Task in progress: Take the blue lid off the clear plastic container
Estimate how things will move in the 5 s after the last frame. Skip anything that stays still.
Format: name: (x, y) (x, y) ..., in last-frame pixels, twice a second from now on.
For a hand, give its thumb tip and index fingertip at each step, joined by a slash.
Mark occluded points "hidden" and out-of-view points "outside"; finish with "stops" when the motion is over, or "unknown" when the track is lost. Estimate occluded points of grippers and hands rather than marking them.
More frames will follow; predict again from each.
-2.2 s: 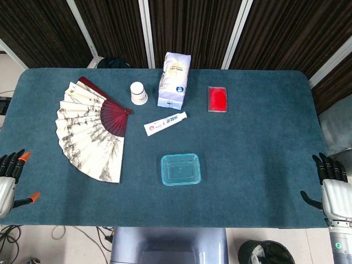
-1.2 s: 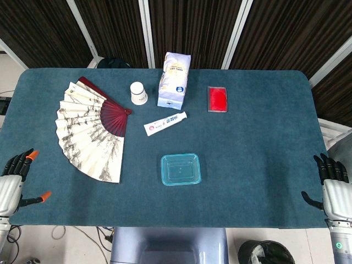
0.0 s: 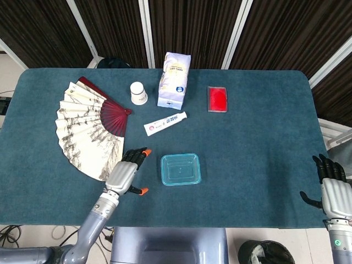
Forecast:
blue plastic lid: (181, 169) (181, 169) (185, 165) (188, 161) (190, 158) (189, 168) (191, 174) (195, 175) stops
clear plastic container: (181, 170) (181, 170) (185, 165) (188, 161) (190, 158) (189, 169) (191, 174) (195, 176) stops
left robot hand: (147, 189)/(151, 150) (166, 188)/(170, 151) (177, 181)/(182, 145) (181, 177)/(188, 142) (184, 173)/(193, 141) (177, 180)/(193, 150) (179, 185)/(197, 156) (184, 186)/(201, 158) stops
right robot hand: (301, 192)/(313, 156) (300, 192)/(313, 156) (299, 192)/(312, 157) (299, 193)/(311, 157) (299, 194)/(310, 158) (289, 193)/(298, 157) (259, 198)/(264, 161) (236, 201)/(239, 165) (215, 196)/(220, 162) (210, 194)/(215, 161) (208, 194)/(213, 161)

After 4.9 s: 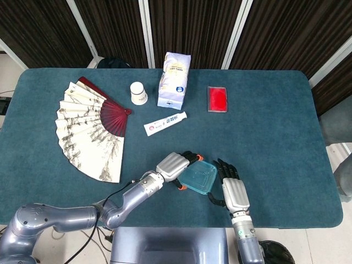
right robot hand: (208, 193)/(213, 161) (207, 196)/(212, 162) (206, 196)/(213, 161) (206, 196)/(214, 161) (206, 195)/(215, 160) (205, 194)/(216, 158) (205, 192)/(216, 156) (204, 188)/(216, 152) (206, 187)/(217, 150) (210, 189)/(214, 160) (211, 185)/(211, 174)

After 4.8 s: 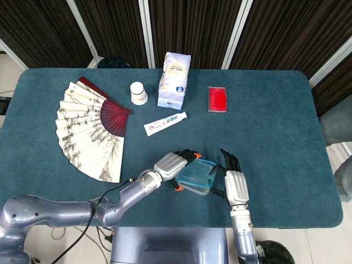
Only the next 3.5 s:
blue plastic lid: (196, 172) (197, 168) (197, 164) (219, 157) (249, 144) (252, 144) (253, 140) (248, 134)
left robot hand: (183, 188)/(201, 156) (180, 183)/(196, 149) (168, 169)/(181, 132) (149, 163)/(158, 123) (120, 161)/(124, 119) (92, 170)/(89, 127) (63, 189)/(56, 147) (44, 198)/(35, 157)
right robot hand: (211, 186)/(210, 173) (211, 184)/(211, 175) (213, 172)/(213, 167) (222, 160)/(223, 155) (248, 146)/(250, 142) (265, 145)/(274, 122) (275, 168)/(288, 135) (293, 190)/(302, 155)

